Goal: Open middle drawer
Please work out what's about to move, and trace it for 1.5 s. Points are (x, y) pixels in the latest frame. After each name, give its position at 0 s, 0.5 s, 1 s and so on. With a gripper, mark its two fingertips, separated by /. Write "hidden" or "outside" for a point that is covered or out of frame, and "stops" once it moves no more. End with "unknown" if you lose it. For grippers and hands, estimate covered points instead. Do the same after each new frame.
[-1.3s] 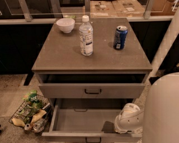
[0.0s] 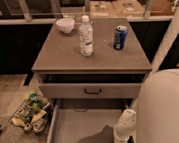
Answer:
robot gripper: (116, 140)/(117, 142) (116, 140)/(117, 142) (116, 140)/(117, 142) (115, 132)/(118, 142)

